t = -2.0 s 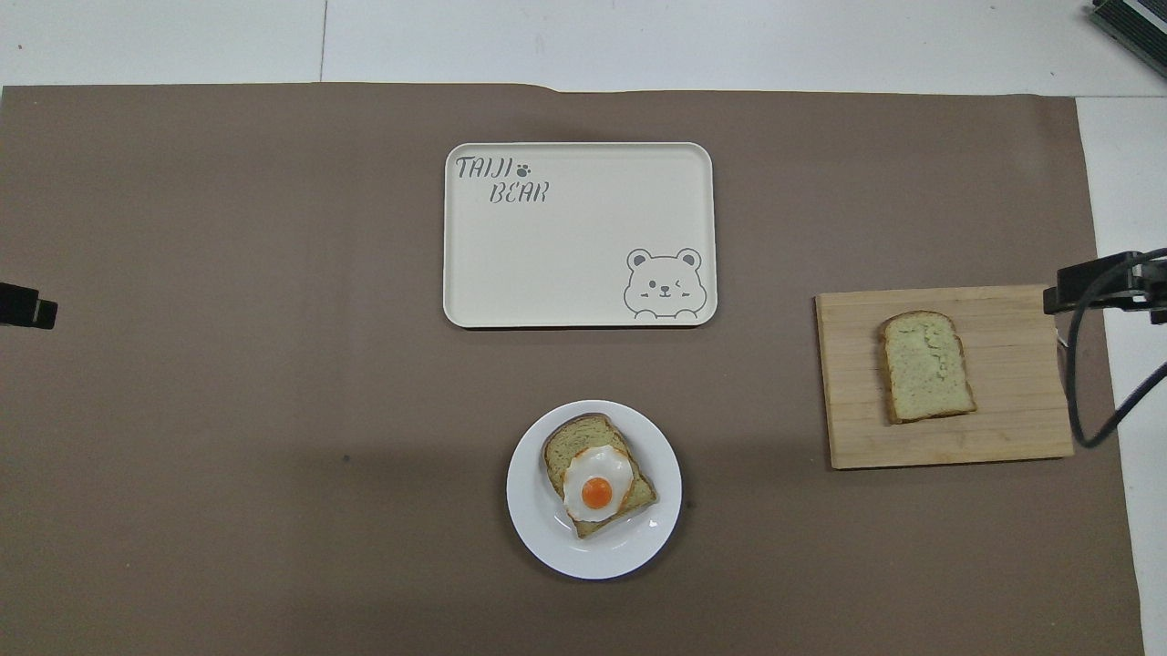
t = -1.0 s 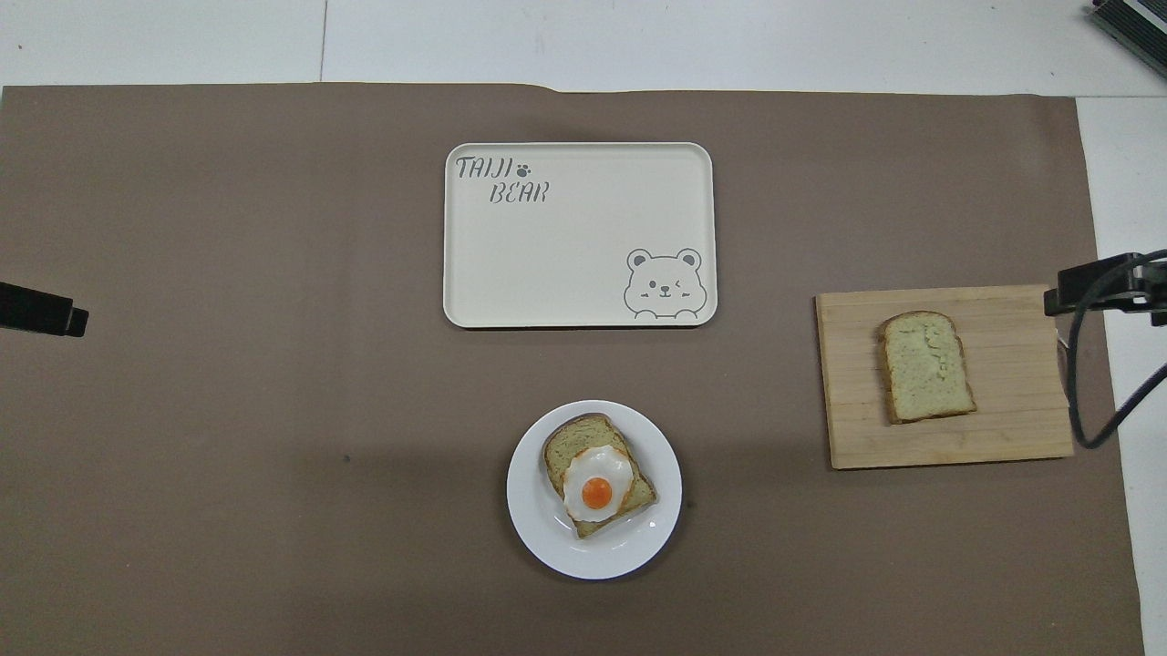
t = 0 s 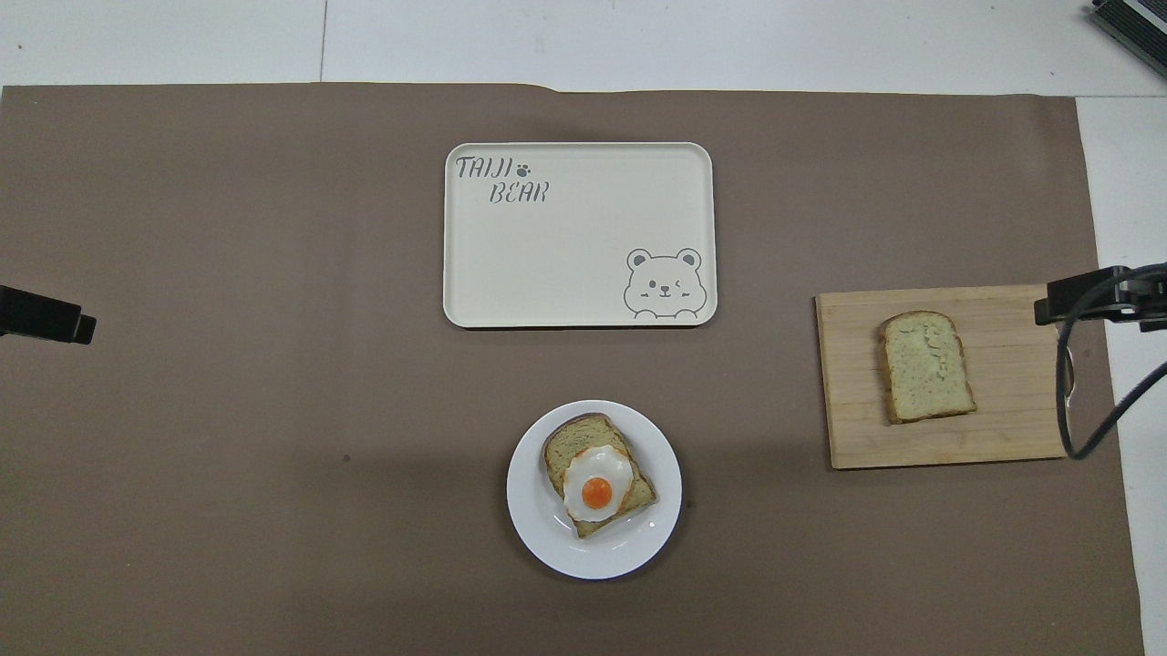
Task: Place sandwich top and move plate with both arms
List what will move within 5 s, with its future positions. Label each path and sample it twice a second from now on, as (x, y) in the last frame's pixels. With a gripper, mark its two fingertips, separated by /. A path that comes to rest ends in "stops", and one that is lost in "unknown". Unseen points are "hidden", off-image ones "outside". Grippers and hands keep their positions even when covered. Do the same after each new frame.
plain bread slice: (926, 366) (926, 366) (926, 366) (926, 366) (926, 366) (926, 366) (925, 366) (924, 366) (928, 366) (898, 371) (818, 379)
robot's right gripper: (1142, 320)/(1044, 313) (1109, 307)/(1018, 311) (1051, 304)/(973, 314) (1030, 317)/(960, 327) (994, 326)/(942, 336) (986, 336)/(947, 343) (972, 341)/(936, 345) (951, 345)/(944, 346) (960, 344)/(955, 344) (957, 350)/(952, 351) (858, 352)/(853, 352)

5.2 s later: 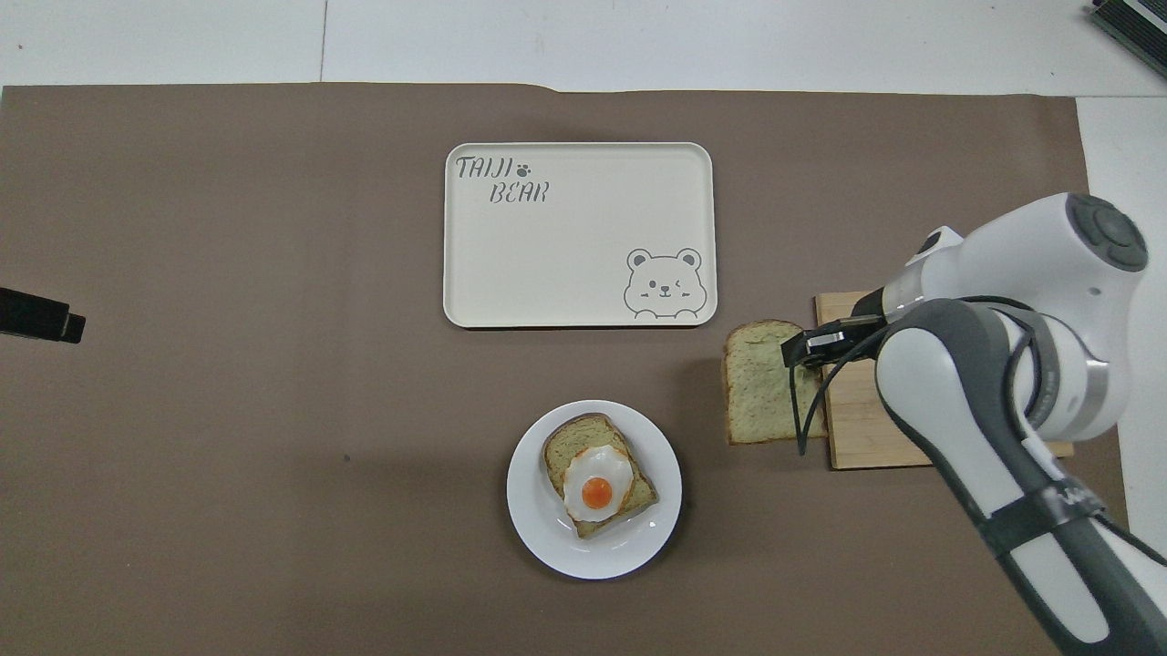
plain bread slice: (773, 383) (664, 420) (612, 465) (599, 483) stops
robot's left gripper: (71, 328)/outside (71, 328)/outside (71, 328)/outside (70, 328)/outside (70, 329)/outside (133, 338)/(40, 323) (304, 381)/(238, 369) (439, 427)/(383, 420) (490, 467)/(443, 459) (532, 489)/(499, 487) (534, 494)/(502, 497)
robot's right gripper: (815, 359)/(809, 359) (705, 388)/(699, 390) (646, 429)/(641, 432) (634, 432)/(611, 446) (702, 369)/(642, 397) (806, 307)/(742, 320) (975, 288)/(898, 298) (1082, 313)/(987, 304) (1110, 316)/(1010, 305) stops

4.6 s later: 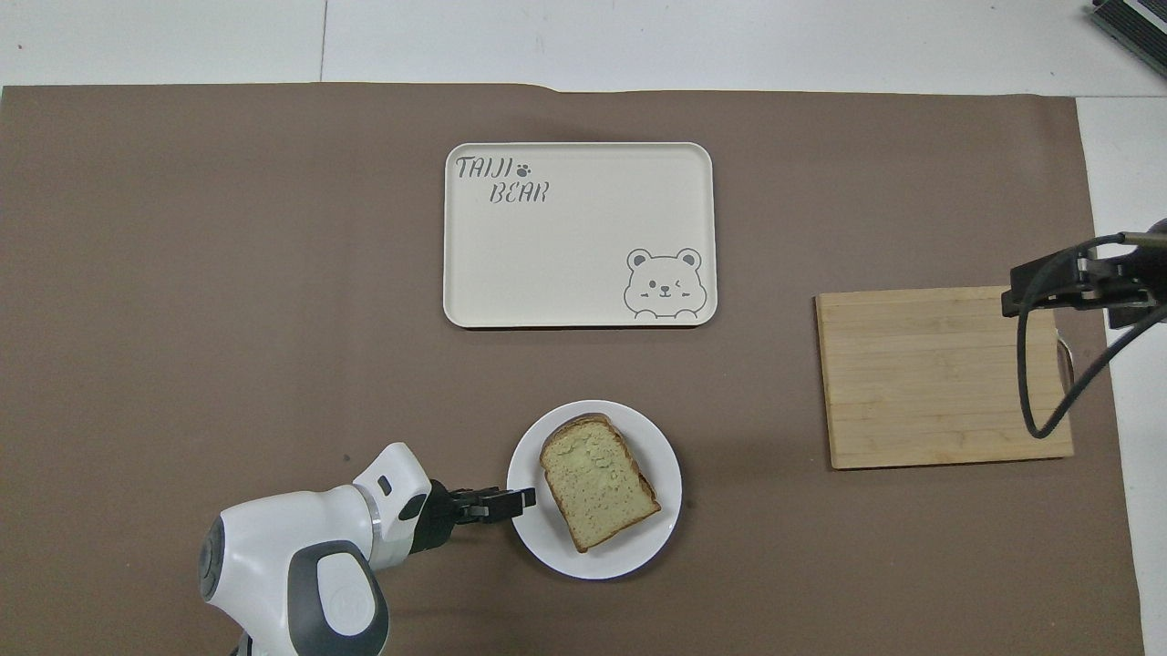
plain bread slice: (598, 485) (598, 485) (599, 485) (601, 483) (602, 481) (567, 411) (549, 315) (557, 254) (572, 236) (584, 216) (578, 205)
round white plate: (594, 490) (594, 490) (595, 490) (595, 489) (596, 487) (565, 421) (549, 328) (555, 267) (568, 247) (579, 226) (574, 219)
bread slice with egg topping: (598, 474) (598, 474) (598, 474) (599, 473) (600, 470) (570, 405) (554, 313) (561, 255) (575, 238) (586, 218) (581, 209)
robot's left gripper: (534, 493)/(500, 492) (535, 496)/(504, 501) (543, 509)/(517, 513) (535, 508)/(529, 509) (534, 506)/(530, 506) (505, 450)/(504, 451) (462, 331)/(461, 333) (475, 265)/(473, 266) (519, 263)/(517, 265) (516, 236)/(514, 237) (480, 177)/(458, 193)

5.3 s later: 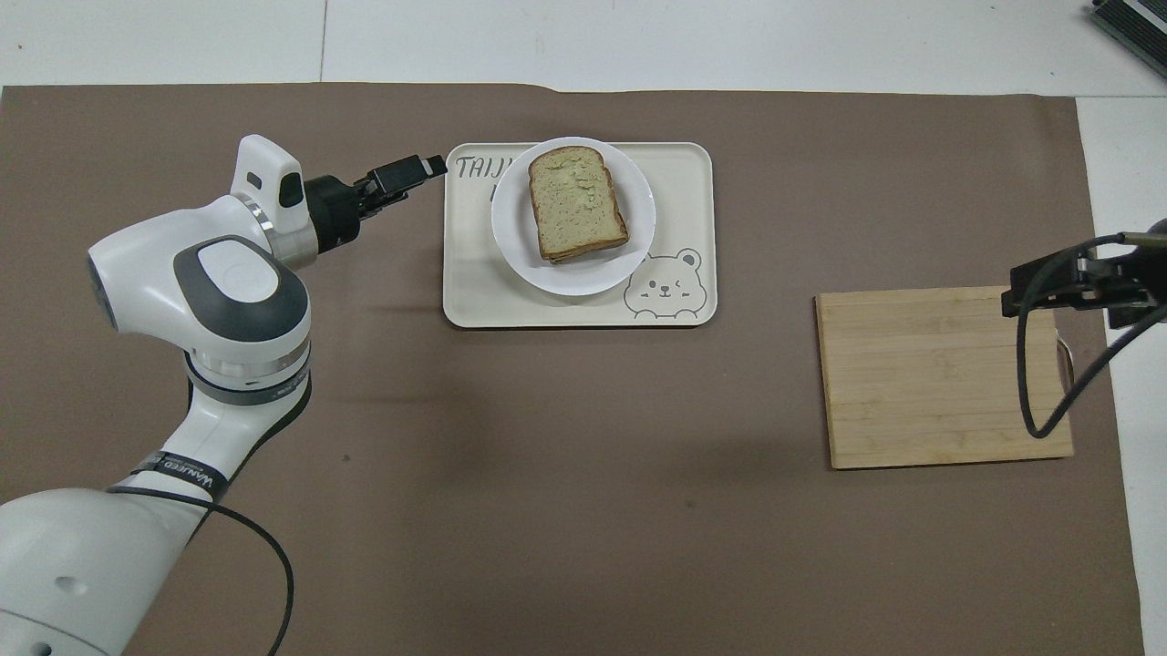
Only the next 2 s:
robot's left gripper: (439, 162)/(403, 186) (378, 181)/(329, 187) (191, 217)/(122, 199) (39, 265)/outside outside

